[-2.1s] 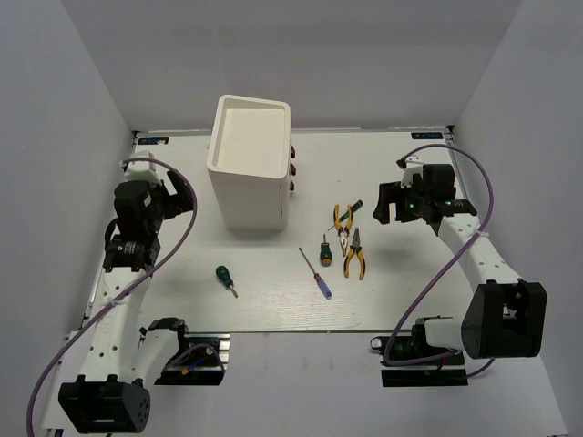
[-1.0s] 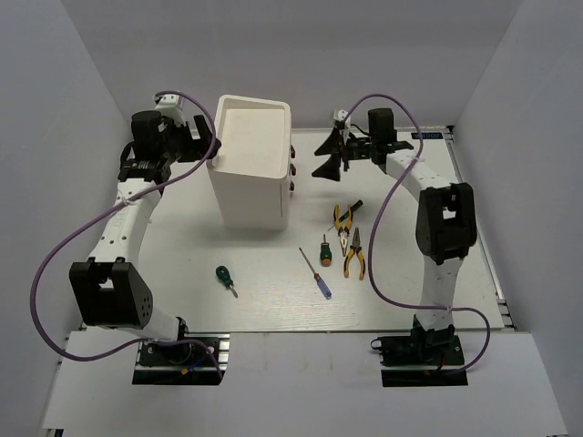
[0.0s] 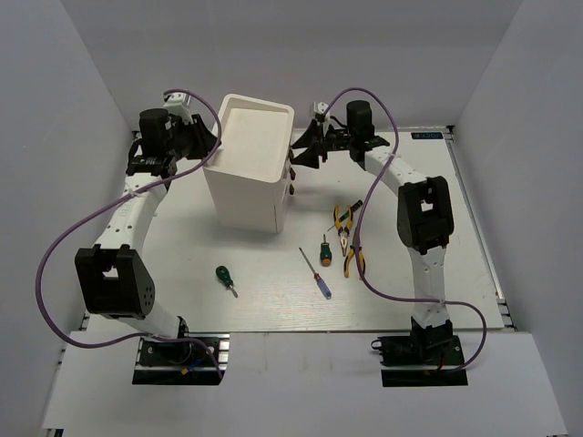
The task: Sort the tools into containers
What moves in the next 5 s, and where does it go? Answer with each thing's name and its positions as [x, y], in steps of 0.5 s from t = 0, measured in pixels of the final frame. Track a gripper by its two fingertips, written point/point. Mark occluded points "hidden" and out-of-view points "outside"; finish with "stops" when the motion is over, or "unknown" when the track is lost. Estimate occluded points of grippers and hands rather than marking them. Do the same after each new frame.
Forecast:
white drawer with brown handle: [260, 151] [261, 150] [279, 149] [291, 151] stops
yellow and black pliers: [343, 227] [343, 227] [343, 227] [343, 227] [343, 227] [341, 225] [335, 219] [337, 220] [347, 212] [342, 167] [303, 118]
robot's left gripper: [213, 142]/[220, 142] [215, 139]/[221, 139] [214, 139]/[220, 138] [199, 148]/[221, 143] [204, 122]/[204, 122] [195, 196]/[215, 194] [197, 201]/[216, 198] [201, 202]/[219, 199] [222, 203]/[227, 203] [247, 211]/[256, 212] [255, 213]/[266, 215]
robot's right gripper: [290, 161]/[291, 147] [292, 155]/[292, 155] [322, 148]/[322, 148] [333, 162]/[345, 147] [359, 189]/[359, 189] [349, 227]/[357, 225] [341, 220]/[350, 220] [338, 217]/[345, 217] [347, 215]/[350, 215] [353, 138]/[356, 138] [301, 112]/[303, 113]

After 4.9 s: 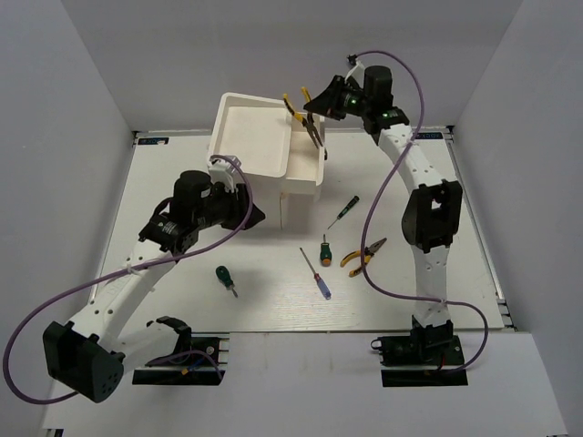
yellow and black pliers: [303, 117] [299, 127] [299, 127] [298, 134] [296, 138] [298, 143] [298, 143] [298, 143] [298, 143] [297, 141] [300, 130]
robot's left gripper: [254, 213]/[264, 215] [270, 212]/[281, 215] [276, 215]/[288, 218] [279, 214]/[291, 218] [280, 215]/[294, 220] [286, 215]/[298, 219] [287, 215]/[298, 219] [282, 217]/[294, 220] stops
robot's right gripper: [305, 107]/[307, 108] [295, 117]/[297, 118] [295, 113]/[297, 115] [296, 123]/[297, 124] [293, 121]/[297, 126] [308, 85]/[316, 86] [313, 115]/[318, 111] [294, 137]/[300, 128] [288, 133]/[294, 123] [288, 129]/[288, 128] [300, 111]/[302, 111]

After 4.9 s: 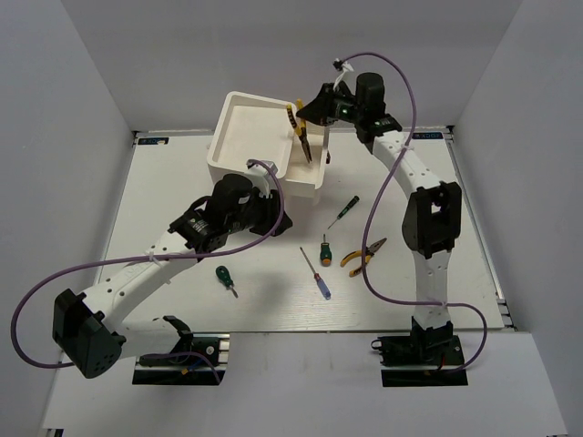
yellow and black pliers: [300, 129] [306, 134] [309, 142] [311, 152] [311, 152] [311, 152] [311, 152] [311, 152] hidden hidden hidden
yellow and black pliers: [363, 256] [363, 256] [363, 256] [363, 256] [363, 256] [363, 255] [364, 254] [383, 216] [352, 149] [314, 112] [309, 129]
robot's left gripper: [280, 219]/[292, 222] [279, 220]/[291, 223] [280, 220]/[292, 224] [297, 221]/[297, 221] [344, 250]/[353, 261] [342, 253]/[352, 264] [344, 249]/[349, 256] [356, 234]/[356, 234] [342, 151]/[342, 151] [291, 128]/[291, 128] [294, 141]/[296, 142]
robot's right gripper: [299, 112]/[300, 112] [308, 122]/[309, 123] [299, 113]/[312, 117] [342, 110]/[342, 110] [398, 224]/[398, 224] [405, 228]/[407, 228] [402, 231]/[404, 231] [403, 228]/[407, 228] stops

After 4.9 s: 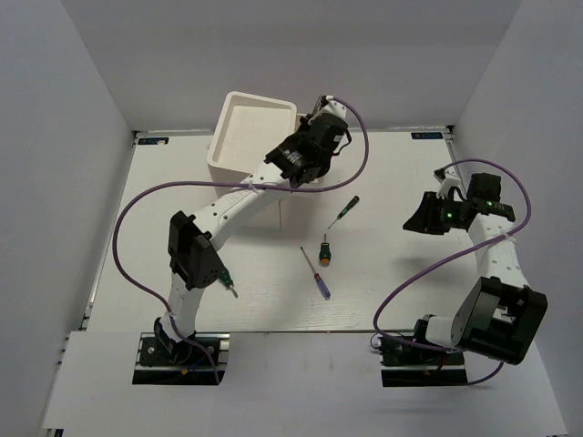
white drawer with brown handle: [295, 153] [295, 153] [295, 153] [295, 153] [293, 152] [289, 151] [262, 155] stops
yellow and black pliers: [310, 123] [306, 147] [305, 157] [305, 157] [302, 156] [297, 153] hidden hidden hidden hidden hidden
robot's left gripper: [295, 138]/[295, 139] [287, 137]/[302, 144] [182, 109]/[196, 105] [193, 147]/[205, 141] [212, 157]/[220, 153] [209, 163]/[216, 160] [212, 165]/[218, 162] [207, 170]/[222, 162] [192, 171]/[209, 160] [191, 199]/[208, 188] [191, 200]/[208, 189]
robot's right gripper: [404, 226]/[408, 227] [397, 221]/[405, 222] [358, 159]/[358, 159] [328, 161]/[328, 161] [322, 151]/[322, 151] [316, 156]/[316, 156] [291, 174]/[291, 174] [299, 173]/[300, 172] [310, 192]/[315, 178] [295, 183]/[298, 171] [302, 180]/[302, 180]

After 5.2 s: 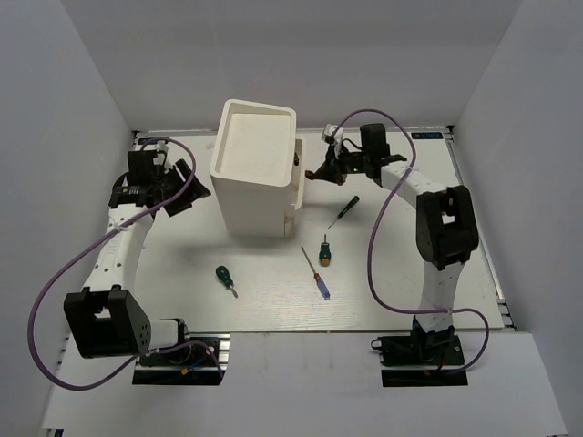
white drawer with brown handle: [275, 177] [291, 178] stops
thin green and black screwdriver: [344, 210] [344, 210] [344, 210] [344, 210] [341, 201] [341, 199] [343, 199] [343, 199] [344, 198] [343, 158] [318, 154]
robot's left gripper: [191, 204]/[208, 192] [192, 226]/[210, 214] [197, 250]/[215, 238] [203, 245]/[221, 235] [234, 211]/[249, 209] [276, 222]/[291, 224] [290, 230]/[308, 235] [295, 234]/[313, 239] [294, 243]/[311, 249] [290, 257]/[304, 262] [294, 256]/[310, 261]
robot's right gripper: [314, 175]/[314, 175] [332, 183]/[338, 174] [358, 197]/[357, 181] [354, 211]/[348, 196] [354, 216]/[348, 203] [353, 219]/[349, 213] [355, 215]/[362, 199] [337, 213]/[352, 207] [347, 204]/[347, 204] [344, 167]/[346, 167] [315, 160]/[317, 161]

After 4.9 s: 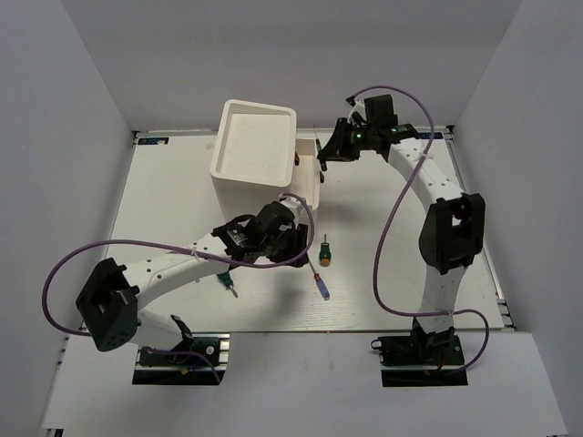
thin green and black screwdriver: [320, 152] [299, 168] hidden hidden hidden hidden hidden hidden hidden hidden hidden
blue and red screwdriver: [316, 275] [316, 275] [316, 275] [316, 275] [316, 274] [320, 270] [345, 211] hidden [302, 169] [293, 174] [292, 174]
stubby green screwdriver with orange cap: [325, 252] [325, 252] [325, 252] hidden hidden hidden hidden [327, 213] stops
robot's left gripper: [293, 255]/[308, 260] [299, 265]/[317, 269] [310, 269]/[326, 269] [310, 283]/[326, 283] [313, 285]/[325, 284] [314, 289]/[316, 290] [341, 202]/[344, 202] [310, 165]/[313, 166] [306, 164]/[318, 166] [267, 122]/[274, 121] [173, 166]/[183, 161]
robot's right gripper: [319, 157]/[321, 158] [300, 164]/[309, 167] [327, 151]/[340, 154] [358, 167]/[371, 172] [364, 168]/[377, 173] [373, 173]/[380, 175] [388, 192]/[388, 192] [389, 199]/[389, 199] [386, 200]/[389, 200] [357, 184]/[357, 184] [333, 173]/[333, 173]

